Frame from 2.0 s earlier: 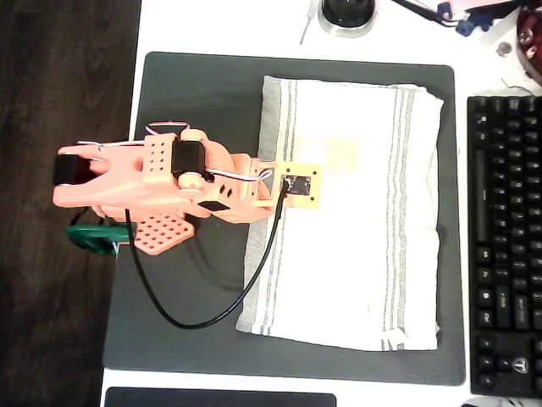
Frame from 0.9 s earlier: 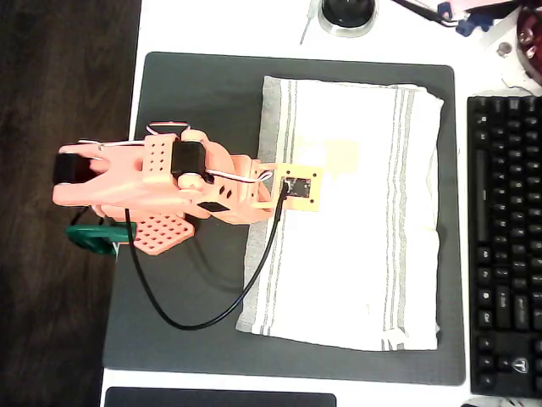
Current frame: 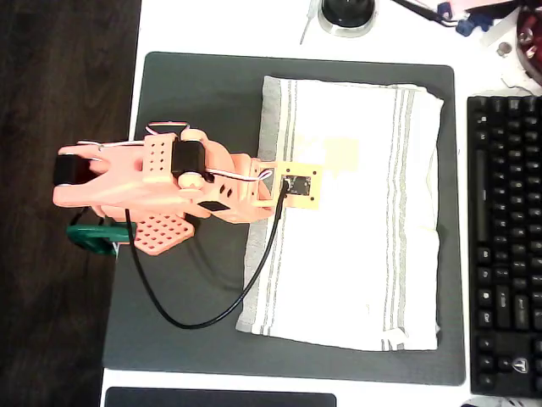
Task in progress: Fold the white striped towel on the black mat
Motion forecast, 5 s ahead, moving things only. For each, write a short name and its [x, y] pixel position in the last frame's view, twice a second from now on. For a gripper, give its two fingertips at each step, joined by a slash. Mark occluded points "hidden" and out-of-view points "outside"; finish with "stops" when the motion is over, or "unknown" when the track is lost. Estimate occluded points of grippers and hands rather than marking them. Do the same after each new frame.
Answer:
white striped towel: [344, 215] [344, 215] [344, 215] [344, 215] [344, 215] [343, 213] [342, 234] [340, 276] stops
pink robot gripper: [257, 194]/[251, 193] [260, 179]/[253, 179] [314, 121]/[295, 124] [378, 91]/[334, 94] [371, 90]/[356, 92] [361, 81]/[353, 82] [348, 151]/[342, 149] [332, 297]/[326, 291] [313, 294]/[300, 283] [279, 193]/[269, 192] [266, 194]/[258, 193]

